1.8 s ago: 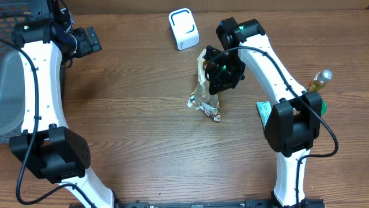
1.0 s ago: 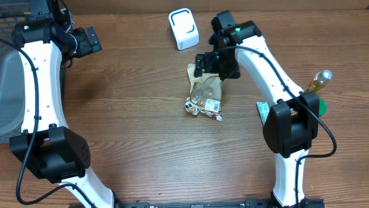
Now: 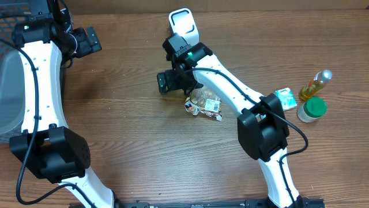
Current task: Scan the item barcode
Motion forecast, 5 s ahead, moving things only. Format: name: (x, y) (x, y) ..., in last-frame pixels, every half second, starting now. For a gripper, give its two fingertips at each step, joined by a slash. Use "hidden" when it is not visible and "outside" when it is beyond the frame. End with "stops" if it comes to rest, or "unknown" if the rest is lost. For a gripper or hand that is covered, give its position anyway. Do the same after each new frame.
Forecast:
tan and clear snack pouch: (205, 92) (215, 96) (227, 97) (235, 96) stops
robot's right gripper: (163, 91)/(188, 87) (191, 96)/(216, 88) (225, 89)/(251, 85) (215, 75)/(241, 74) (204, 72)/(230, 72) (204, 72)/(230, 72) (204, 72)/(230, 72) (204, 72)/(230, 72) (204, 72)/(230, 72) (207, 70)/(233, 71) (220, 38)/(252, 42)

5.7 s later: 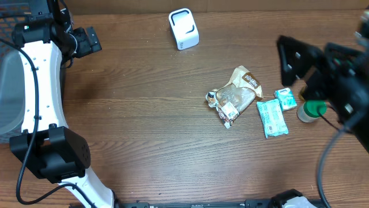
robot's left gripper: (71, 57)/(98, 45) (71, 57)/(98, 45) (71, 57)/(98, 45) (71, 57)/(98, 45) (71, 57)/(98, 45) (71, 57)/(98, 45) (71, 57)/(98, 45) (71, 57)/(98, 45) (71, 57)/(98, 45) (70, 56)/(98, 44) (44, 42)/(80, 29)
robot's right gripper: (285, 45)/(327, 48) (345, 148)/outside (336, 186)/outside (310, 133)/(342, 137) (292, 112)/(327, 108) (263, 116)/(292, 116) stops

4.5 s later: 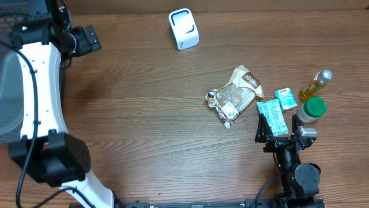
robot's left gripper: (70, 56)/(98, 44) (43, 42)/(79, 28) (48, 67)/(84, 54) (88, 141)/(117, 129) (100, 170)/(127, 157) (98, 124)/(123, 114) (111, 139)/(134, 132) (111, 143)/(135, 139) (110, 138)/(135, 136) (107, 127)/(135, 129) (105, 121)/(135, 125)

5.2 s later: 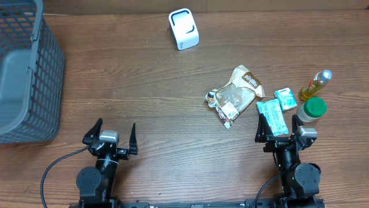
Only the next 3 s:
robot's left gripper: (103, 120)/(133, 124) (94, 121)/(126, 122) stops

